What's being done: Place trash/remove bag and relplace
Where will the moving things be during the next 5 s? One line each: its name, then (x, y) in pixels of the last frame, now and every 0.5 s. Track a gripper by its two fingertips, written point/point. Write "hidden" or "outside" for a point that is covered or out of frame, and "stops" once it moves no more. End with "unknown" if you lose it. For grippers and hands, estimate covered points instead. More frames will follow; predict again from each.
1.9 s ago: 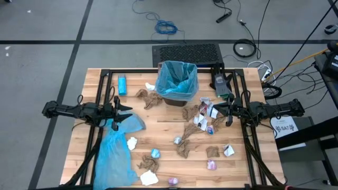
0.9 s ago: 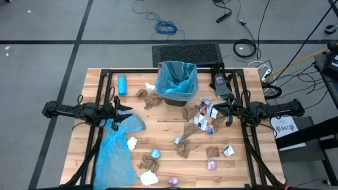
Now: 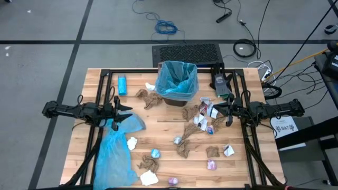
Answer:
purple and blue paper ball: (210, 130) (210, 130) (210, 130) (210, 130) (210, 130) (210, 130) (210, 130) (210, 130) hidden hidden (202, 93)
robot's right gripper: (213, 105)/(213, 105) (213, 105)/(213, 105) (213, 105)/(213, 105) (213, 105)/(213, 105) (222, 95)/(222, 95) (215, 107)/(215, 107) (217, 122)/(217, 121) (213, 133)/(215, 129) (208, 131)/(210, 127) (212, 127)/(212, 126) (210, 103)/(210, 103)

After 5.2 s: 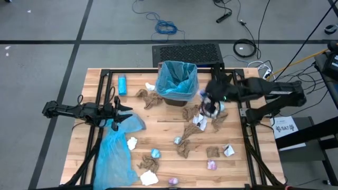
purple and blue paper ball: (202, 93) (183, 76) (180, 72) hidden hidden hidden hidden hidden hidden hidden hidden
robot's right gripper: (202, 90)/(202, 90) (183, 72)/(183, 72) (185, 72)/(187, 69) (207, 87)/(209, 84) (220, 120)/(223, 117) (227, 143)/(228, 139) (230, 147)/(230, 143) (228, 149)/(227, 145) (227, 152)/(227, 151) (229, 147)/(229, 147) (220, 130)/(220, 130)

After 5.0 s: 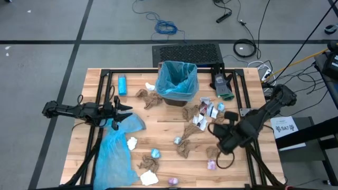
crumpled white paper: hidden hidden (175, 77) (176, 72) (175, 84) stops
robot's right gripper: (220, 130)/(220, 130) (191, 102)/(191, 102) (174, 68)/(174, 68) (177, 64)/(179, 63) (187, 74)/(190, 71) (209, 97)/(212, 93) (217, 123)/(219, 120) (215, 135)/(216, 131) (213, 139)/(214, 133) (213, 153)/(211, 145) (213, 152)/(212, 148)

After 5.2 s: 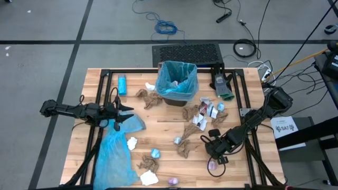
folded brown napkin: hidden hidden hidden (174, 69) (174, 71) (173, 73) (173, 76) stops
robot's left gripper: (134, 110)/(134, 115) (134, 110)/(134, 115) (134, 110)/(134, 115) (134, 110)/(134, 115) (130, 103)/(131, 108) (130, 96)/(132, 102) (137, 94)/(139, 98) (141, 93)/(142, 97) (139, 90)/(141, 94) stops
robot's right gripper: (212, 150)/(212, 150) (213, 137)/(213, 136) (194, 111)/(194, 111) (175, 73)/(175, 73) (173, 73)/(174, 71) (177, 79)/(181, 74) (192, 90)/(195, 84) (202, 118)/(206, 113) (205, 137)/(209, 133) (201, 137)/(204, 134) (201, 136)/(204, 132)

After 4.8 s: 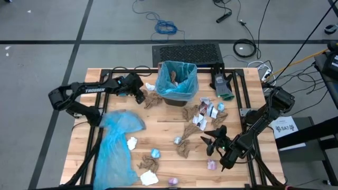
crumpled brown napkin: (142, 94) (143, 94) (143, 90) (142, 82) (170, 73) (177, 74) (176, 81) stops
robot's left gripper: (139, 89)/(143, 94) (140, 92)/(142, 94) (137, 95)/(137, 95) (142, 82)/(142, 82) (168, 74)/(168, 75) (175, 70)/(177, 76) (174, 78)/(175, 83) (160, 67)/(162, 72) (149, 67)/(152, 72) (147, 84)/(149, 88) (151, 79)/(153, 83)

